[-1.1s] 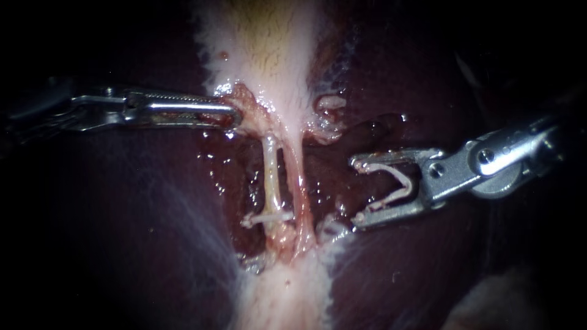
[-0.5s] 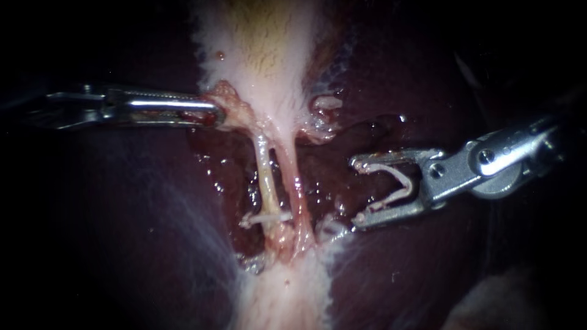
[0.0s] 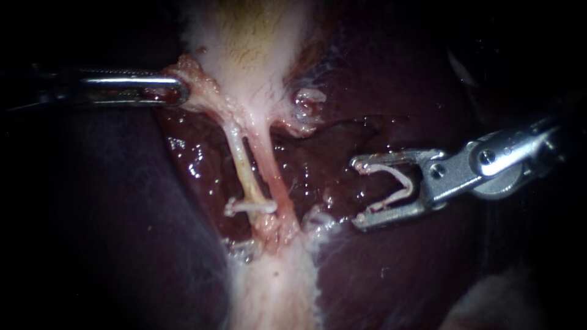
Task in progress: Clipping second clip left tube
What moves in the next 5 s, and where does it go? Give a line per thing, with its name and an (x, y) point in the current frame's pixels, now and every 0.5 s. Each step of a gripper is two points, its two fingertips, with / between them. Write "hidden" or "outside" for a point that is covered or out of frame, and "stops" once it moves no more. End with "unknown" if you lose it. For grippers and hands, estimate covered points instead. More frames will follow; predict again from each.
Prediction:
white surgical clip: (383, 192) (370, 195) (329, 202) (297, 206) (279, 205) (267, 202) (249, 210) (237, 220) (230, 231) (223, 252) (215, 247)
pale gallbladder with tubes: (249, 90) (249, 91) (249, 93) (249, 94) (249, 94) (249, 94) (248, 95) (247, 97) (246, 101) (244, 109) (244, 109)
left gripper: (188, 87)/(186, 98) (186, 91)/(184, 102) (187, 95)/(185, 106) (187, 97)/(185, 108) (187, 98)/(185, 109) stops
right gripper: (352, 162)/(354, 225) (338, 167)/(339, 229) (300, 177)/(296, 235) (273, 183)/(266, 239) (258, 182)/(248, 236) (250, 179)/(238, 230) (233, 189)/(220, 236) (217, 199)/(207, 246) (205, 209)/(199, 257) (193, 231)/(191, 280) (186, 235)/(184, 269)

